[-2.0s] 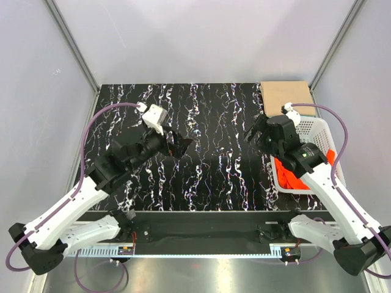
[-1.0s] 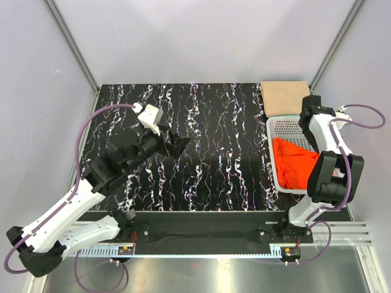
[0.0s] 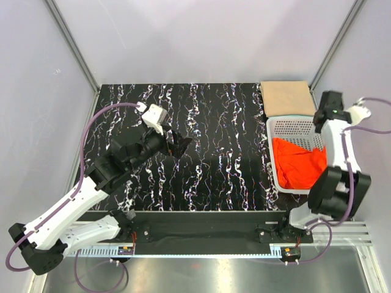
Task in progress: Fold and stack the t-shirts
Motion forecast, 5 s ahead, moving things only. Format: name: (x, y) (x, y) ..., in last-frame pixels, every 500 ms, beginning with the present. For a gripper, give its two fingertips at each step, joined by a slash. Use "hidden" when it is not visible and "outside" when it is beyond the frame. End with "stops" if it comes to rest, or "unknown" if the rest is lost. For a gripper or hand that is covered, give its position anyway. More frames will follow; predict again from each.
orange t-shirt: (302, 164) (290, 103) (249, 111) (214, 125) (212, 142) (212, 142) (213, 143) (208, 143) (199, 144) (194, 145) (194, 145)
white perforated basket: (305, 155) (305, 155) (305, 155) (305, 155) (305, 155) (305, 155) (305, 155) (310, 155) (327, 157) stops
robot's left gripper: (171, 127)/(191, 137) (157, 126)/(179, 133) (140, 126)/(163, 125) (136, 150)/(155, 144) (146, 155)/(166, 149) (185, 142)/(204, 141) (208, 153)/(218, 152) (177, 138)/(177, 138) (137, 154)/(137, 154) (126, 153)/(137, 145) (132, 156)/(143, 149)
robot's right gripper: (334, 138)/(334, 138) (312, 45)/(312, 45) (224, 66)/(224, 66) (176, 74)/(176, 74) (213, 131)/(221, 133) (242, 137)/(251, 139) (251, 139)/(261, 140) (242, 145)/(251, 147) (273, 160)/(280, 164) (258, 144)/(263, 148) (253, 149)/(258, 152)

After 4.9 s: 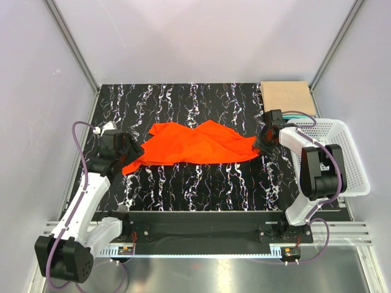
orange t-shirt: (194, 145) (195, 145) (199, 143) (210, 147) (219, 151) (220, 151) (215, 145) (186, 132) (181, 133) stops
robot's left gripper: (132, 156)/(142, 149) (133, 157)/(143, 150) (133, 155)/(145, 147) (139, 153)/(151, 146) (152, 155)/(164, 149) (170, 150)/(181, 149) (175, 101)/(175, 101) (148, 148)/(148, 148) (139, 149)/(153, 144) (148, 148)/(161, 142) (138, 144)/(151, 138)
robot's right gripper: (253, 149)/(258, 153) (255, 150)/(255, 150) (259, 128)/(259, 128) (274, 114)/(274, 114) (268, 148)/(268, 148) (264, 145)/(264, 145) (266, 95)/(266, 95) (273, 118)/(273, 118) (242, 118)/(247, 120) (229, 112)/(235, 114) (231, 107)/(237, 109)

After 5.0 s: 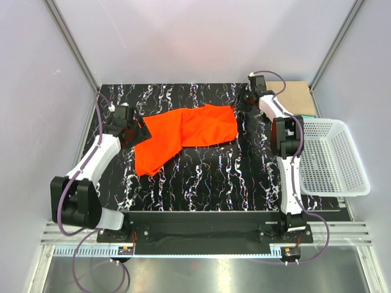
orange t-shirt: (181, 133) (181, 133) (181, 133) (181, 133) (181, 133) (184, 111) (193, 114) (203, 127) (206, 132) (204, 85) (202, 127)
robot's left gripper: (136, 143)/(149, 137) (121, 134)/(131, 127) (125, 124)/(135, 119) (128, 125)/(136, 120) (135, 120)/(136, 120) (132, 87)/(132, 87) (115, 86)/(115, 86) (102, 94)/(102, 94) (131, 82)/(131, 82) (113, 47)/(113, 47) (84, 88)/(84, 88)
robot's right gripper: (232, 107)/(238, 109) (231, 107)/(236, 109) (231, 107)/(232, 108) (234, 108)/(234, 108) (234, 108)/(234, 108) (248, 85)/(248, 85) (286, 71)/(286, 71) (303, 95)/(303, 95) (269, 60)/(269, 60) (287, 26)/(287, 26) (318, 81)/(318, 81)

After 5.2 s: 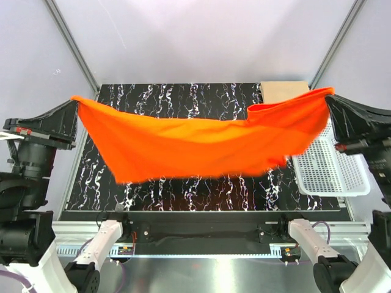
orange t-shirt: (202, 142) (208, 171) (200, 154) (195, 140) (194, 139) (193, 142) (193, 148) (192, 150) (193, 151) stops
robot's left gripper: (74, 97)/(74, 97) (110, 102)/(110, 102) (131, 116)/(131, 116) (131, 97)/(131, 97) (130, 97)/(130, 97) (131, 116)/(131, 116) (127, 119)/(127, 119) (129, 128)/(129, 128) (129, 129)/(129, 129) (129, 129)/(129, 129) (126, 129)/(129, 128)
robot's right gripper: (330, 90)/(330, 90) (267, 69)/(267, 69) (233, 92)/(233, 92) (233, 76)/(233, 76) (233, 94)/(233, 94) (235, 98)/(235, 98) (235, 113)/(235, 113) (235, 125)/(235, 125) (236, 121)/(236, 121) (234, 135)/(234, 135) (238, 137)/(238, 137)

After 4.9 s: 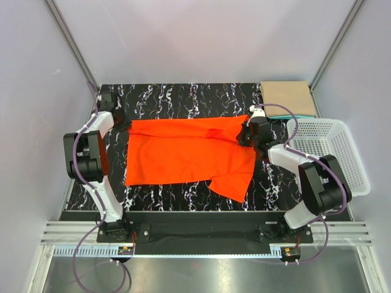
orange t-shirt: (194, 154) (194, 154) (194, 154) (194, 154) (194, 154) (194, 154) (194, 154) (194, 154) (195, 153) (197, 149) (195, 146)
robot's left gripper: (127, 129)/(129, 127) (123, 134)/(128, 131) (133, 135)/(140, 131) (141, 133)/(148, 129) (194, 143)/(203, 140) (202, 148)/(211, 145) (204, 146)/(213, 143) (197, 142)/(206, 139) (163, 123)/(172, 119) (157, 118)/(166, 114) (151, 117)/(163, 111)
robot's right gripper: (238, 137)/(238, 137) (238, 139)/(238, 139) (238, 136)/(243, 136) (241, 139)/(247, 141) (245, 131)/(250, 134) (243, 129)/(243, 129) (243, 135)/(243, 135) (247, 128)/(250, 130) (247, 115)/(248, 115) (250, 115)/(250, 116) (251, 107)/(256, 110)

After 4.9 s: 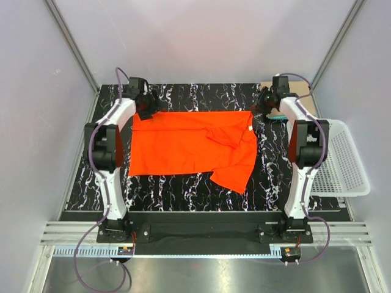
orange t-shirt: (195, 146) (195, 146) (195, 146) (195, 146) (195, 146) (195, 146) (195, 145) (193, 144) (191, 137) (189, 132) (188, 130)
robot's left gripper: (153, 117)/(164, 111) (137, 156)/(149, 147) (129, 164)/(140, 153) (127, 169)/(137, 158) (126, 174)/(134, 162) (128, 182)/(134, 169) (131, 178)/(131, 178) (130, 163)/(130, 163) (129, 140)/(129, 140) (131, 133)/(131, 133) (130, 128)/(130, 128)
robot's right gripper: (250, 107)/(254, 110) (253, 163)/(258, 167) (245, 187)/(250, 192) (241, 187)/(246, 192) (242, 189)/(242, 189) (239, 184)/(239, 184) (241, 183)/(241, 183) (239, 168)/(239, 168) (240, 134)/(240, 134) (234, 118)/(234, 118) (234, 113)/(234, 113)

